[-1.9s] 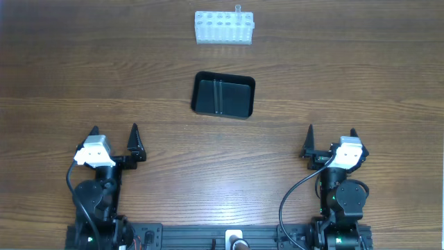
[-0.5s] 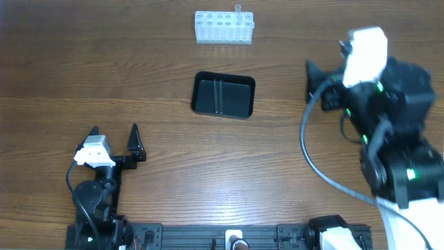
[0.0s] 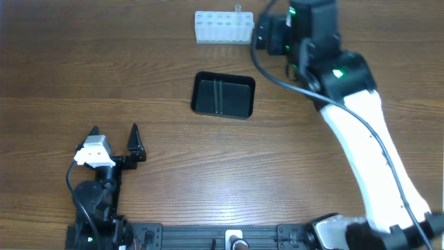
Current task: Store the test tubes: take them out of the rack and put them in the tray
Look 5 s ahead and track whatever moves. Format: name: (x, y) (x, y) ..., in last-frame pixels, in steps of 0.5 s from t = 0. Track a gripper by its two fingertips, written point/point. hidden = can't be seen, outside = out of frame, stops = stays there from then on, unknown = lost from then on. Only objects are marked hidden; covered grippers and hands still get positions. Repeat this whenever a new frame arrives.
robot's right gripper: (264, 18)/(308, 17) (252, 1)/outside (240, 4)/(275, 1) (227, 12)/(260, 9) (225, 15)/(256, 12) (224, 19)/(253, 16) (228, 18)/(247, 15) (231, 19)/(239, 18) (233, 19)/(239, 18) (230, 18)/(241, 16) (236, 15)/(241, 14)

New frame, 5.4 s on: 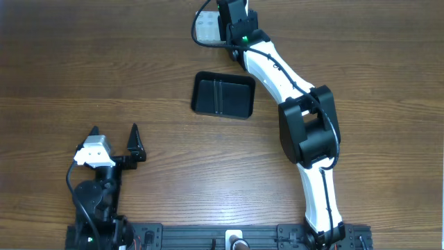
clear test tube: hidden hidden hidden hidden (243, 76) (238, 92) (238, 91) (239, 91) (239, 95) (238, 98) (237, 102)
robot's right gripper: (238, 14)/(240, 14) (237, 15)/(240, 14) outside (240, 15)/(242, 15) (243, 60)/(245, 60) (235, 76)/(237, 77) (242, 66)/(244, 66) (240, 73)/(242, 73) (239, 80)/(241, 80) (238, 82)/(240, 82) (235, 86)/(237, 86)

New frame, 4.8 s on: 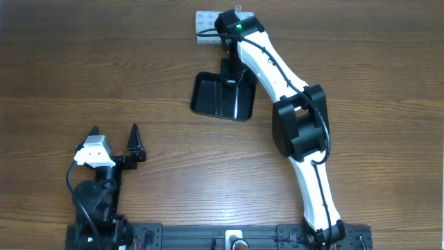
robot's right gripper: (236, 85)/(238, 85) (235, 87)/(239, 87) (234, 86)/(241, 86) (228, 48)/(245, 48) outside outside (227, 1)/outside (224, 7)/(253, 4) (231, 7)/(244, 6) (235, 7)/(239, 6) (236, 7)/(238, 6)

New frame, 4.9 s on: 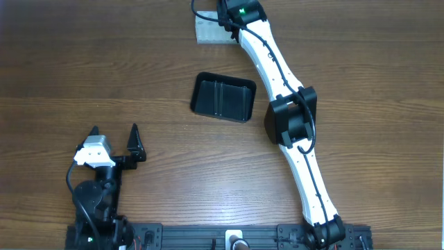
clear test tube: hidden hidden hidden (242, 40) (243, 73) (240, 84) (236, 89) (233, 94) (232, 99) (231, 102) (230, 103)
robot's right gripper: (235, 7)/(238, 6) (236, 5)/(238, 5) outside (240, 19)/(243, 19) (242, 57)/(245, 57) (238, 72)/(240, 72) (234, 75)/(236, 75) (233, 78)/(235, 78) (233, 84)/(235, 84) (231, 87)/(234, 87) (228, 89)/(233, 90)

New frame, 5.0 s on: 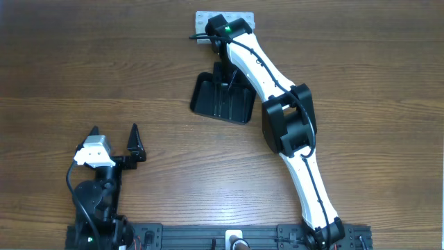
robot's right gripper: (228, 89)/(233, 90) (227, 84)/(237, 84) (216, 66)/(249, 63) (246, 44)/(288, 38) (302, 85)/(348, 83) (310, 101)/(352, 102) (312, 71)/(356, 70) (327, 86)/(371, 91) (321, 109)/(362, 114) (318, 124)/(357, 129) (317, 126)/(357, 130)

